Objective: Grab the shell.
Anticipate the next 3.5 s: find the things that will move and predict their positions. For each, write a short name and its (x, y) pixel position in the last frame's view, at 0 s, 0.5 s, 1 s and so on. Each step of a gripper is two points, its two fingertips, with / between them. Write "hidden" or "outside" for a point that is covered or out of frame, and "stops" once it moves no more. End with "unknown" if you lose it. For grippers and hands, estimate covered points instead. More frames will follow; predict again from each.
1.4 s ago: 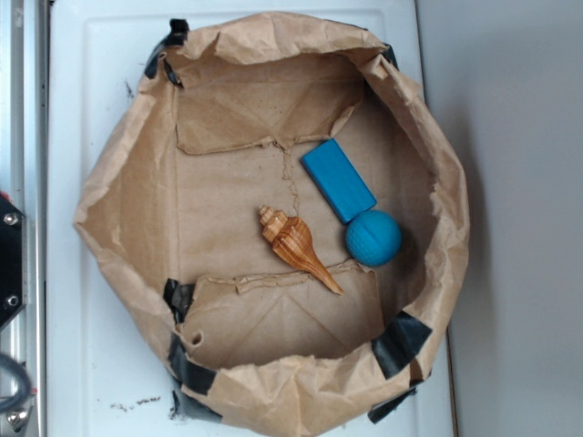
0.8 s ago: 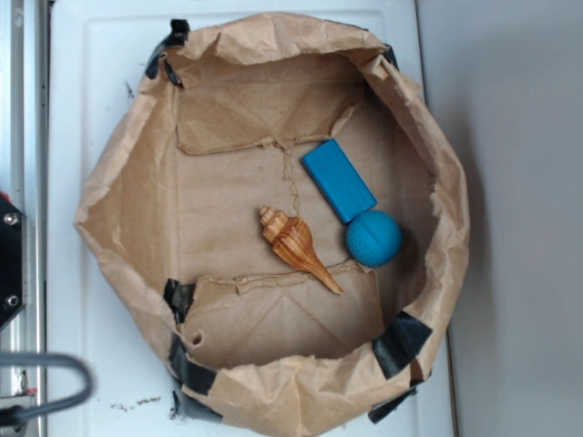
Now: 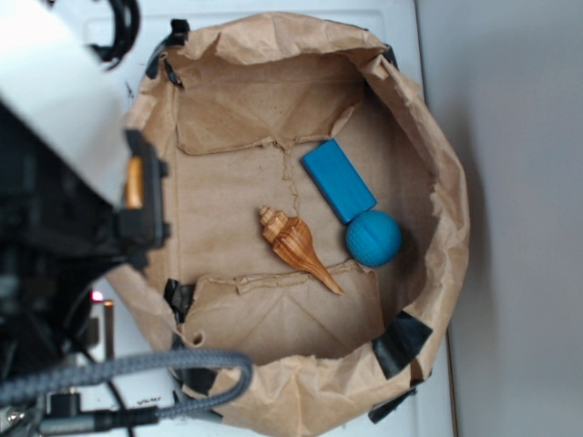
blue rectangular block: (338, 181) (338, 181) (338, 181) (338, 181) (338, 181) hidden (338, 181) (355, 172)
gripper: (150, 150)/(150, 246) (245, 131)/(241, 215) (319, 109)/(310, 191) (327, 112)/(315, 194) (332, 135)/(317, 215) (333, 181)/(315, 258) (337, 200)/(319, 273) (323, 209)/(301, 282)

